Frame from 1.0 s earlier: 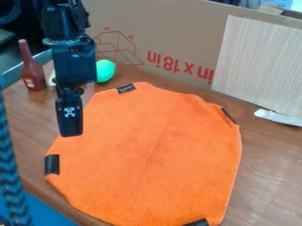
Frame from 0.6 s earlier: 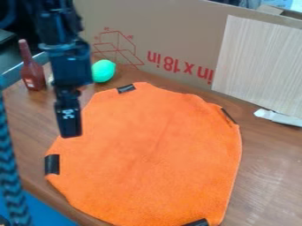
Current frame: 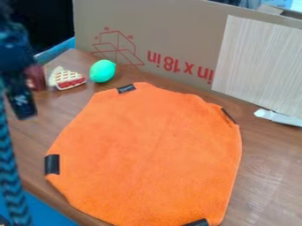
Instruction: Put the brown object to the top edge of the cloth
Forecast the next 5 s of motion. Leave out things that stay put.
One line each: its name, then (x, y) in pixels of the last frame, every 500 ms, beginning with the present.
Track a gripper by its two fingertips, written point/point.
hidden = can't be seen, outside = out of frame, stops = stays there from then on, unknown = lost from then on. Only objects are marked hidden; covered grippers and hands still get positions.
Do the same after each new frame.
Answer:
brown sauce bottle: (32, 72) (32, 72) (32, 72) (32, 72) (32, 72) (32, 72) (32, 72) (32, 71) (46, 82) (63, 99) (72, 104)
black robot gripper: (27, 117)/(31, 108) (16, 78)/(13, 73) (16, 67)/(11, 66) (15, 56)/(9, 59) (25, 49)/(17, 52) (32, 49)/(21, 52) (35, 54)/(20, 56) (35, 54)/(24, 56) (48, 66)/(38, 68) (70, 90)/(59, 89) (82, 107)/(72, 99)

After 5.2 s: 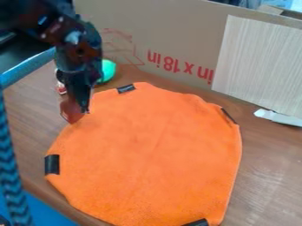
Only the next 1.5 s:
brown sauce bottle: (75, 105) (83, 103) hidden hidden
black robot gripper: (85, 112)/(76, 101) (94, 116)/(85, 104) (87, 141)/(81, 128) (80, 166)/(76, 152)

